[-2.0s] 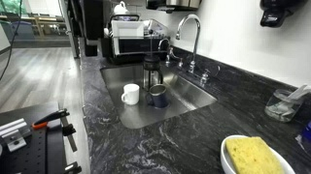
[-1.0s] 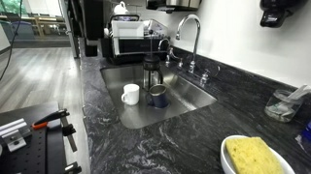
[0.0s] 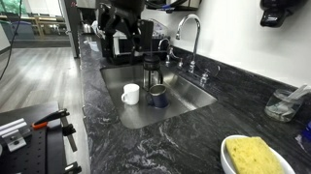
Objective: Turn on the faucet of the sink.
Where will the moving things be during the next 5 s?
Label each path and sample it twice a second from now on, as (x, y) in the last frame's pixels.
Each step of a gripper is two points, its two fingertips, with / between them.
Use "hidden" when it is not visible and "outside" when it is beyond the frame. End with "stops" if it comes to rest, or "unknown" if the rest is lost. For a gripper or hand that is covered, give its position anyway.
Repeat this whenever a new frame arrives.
black robot gripper: (109, 59)/(133, 63) (131, 52)/(163, 52) (143, 49)/(177, 47) (160, 46)/(192, 42) (176, 56)/(204, 42) (176, 56)/(204, 42) (177, 55)/(204, 40) (182, 56)/(207, 40) (195, 58)/(216, 43) (198, 62)/(218, 48) (203, 68)/(222, 53)

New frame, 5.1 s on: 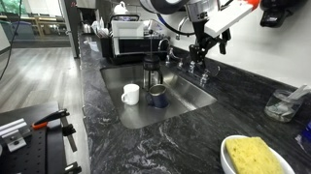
chrome faucet handle: (213, 72) (213, 72) (213, 72) (213, 72) (213, 72) (213, 72) (211, 72) (209, 72) (205, 71) stops
black robot gripper: (204, 69)/(223, 54) (205, 72)/(224, 58) (207, 75)/(225, 63) (211, 77)/(223, 69) (216, 75)/(222, 72) (216, 75)/(221, 72) (212, 74)/(218, 72) (208, 74)/(213, 71) (202, 73)/(208, 71) (195, 72)/(209, 67) (189, 69)/(212, 59)

